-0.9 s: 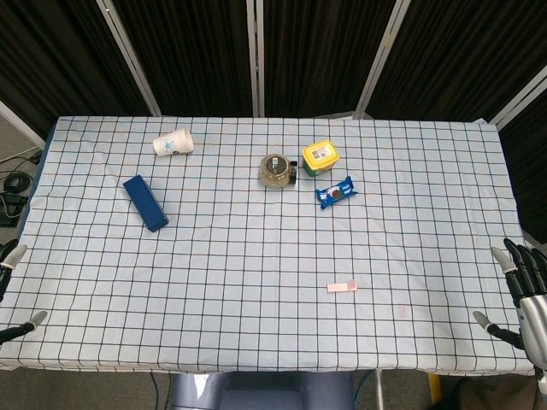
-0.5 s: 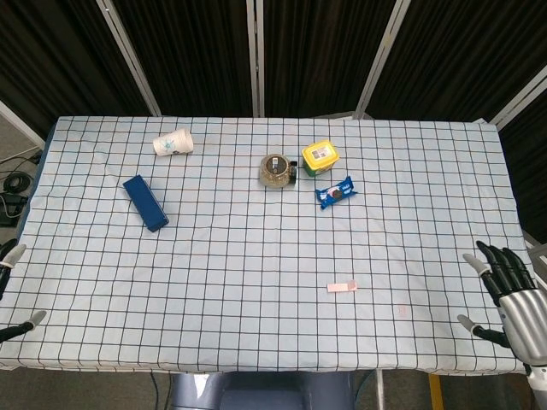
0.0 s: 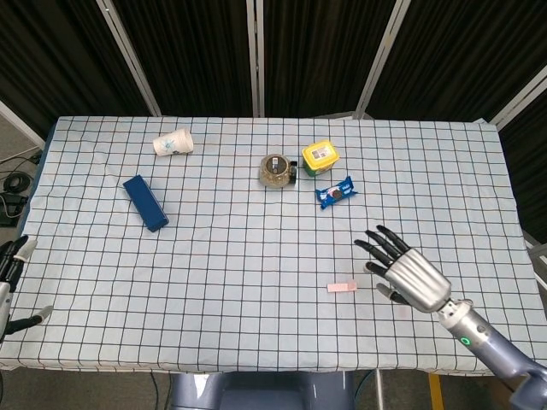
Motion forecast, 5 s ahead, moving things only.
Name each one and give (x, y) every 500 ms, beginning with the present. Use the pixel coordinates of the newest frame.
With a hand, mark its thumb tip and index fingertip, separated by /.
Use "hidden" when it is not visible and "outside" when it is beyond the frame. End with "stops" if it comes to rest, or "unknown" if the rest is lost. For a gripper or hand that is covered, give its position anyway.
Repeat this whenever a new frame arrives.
pink paper strip: (342, 287) (342, 287) (342, 287) (342, 287) (342, 287) (342, 287) (340, 287) (327, 277) (301, 266) (273, 251) (267, 254)
pink sticky note pad: (344, 287) (344, 287) (344, 287) (344, 287) (344, 287) (344, 287) (342, 287) (330, 276) (303, 265) (276, 250) (270, 252)
left robot hand: (51, 307)/(34, 242) (56, 307)/(42, 242) (57, 307)/(44, 242) (59, 308)/(46, 243) (60, 308)/(48, 243) (61, 309)/(49, 243) (64, 309)/(52, 244) (88, 297)/(80, 232) (143, 278)/(148, 234) (202, 265)/(207, 238) (231, 272)/(233, 247)
right robot hand: (379, 285)/(366, 270) (352, 287)/(340, 278) (350, 288)/(338, 283) (356, 288)/(346, 286) (353, 288)/(346, 286) (351, 288)/(346, 286) (348, 286)/(343, 284) (333, 272)/(329, 271) (308, 256)/(305, 256) (281, 239)/(278, 239) (273, 243)/(271, 242)

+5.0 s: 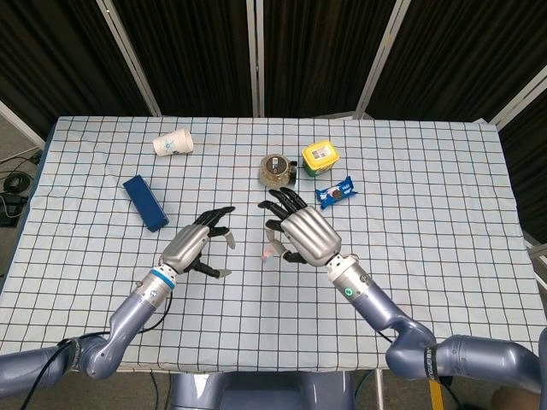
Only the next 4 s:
pink paper strip: (268, 254) (265, 256) (260, 258) (257, 259) (253, 261) (246, 261) (235, 257) (212, 255) (197, 250)
pink sticky note pad: (270, 252) (267, 255) (262, 256) (260, 256) (261, 255) (267, 255) (284, 250) (316, 249) (329, 249)
left robot hand: (230, 272)/(232, 247) (245, 270)/(247, 250) (253, 268)/(253, 252) (258, 266)/(256, 254) (253, 264)/(253, 257) (244, 262)/(245, 258) (231, 258)/(232, 255) (207, 257)/(207, 222) (160, 251)/(157, 191)
right robot hand: (273, 243)/(272, 242) (268, 246)/(266, 246) (264, 248)/(262, 248) (263, 248)/(261, 248) (265, 247)/(264, 247) (270, 246)/(268, 246) (285, 240)/(283, 240) (329, 249)/(316, 214) (390, 259)/(376, 200)

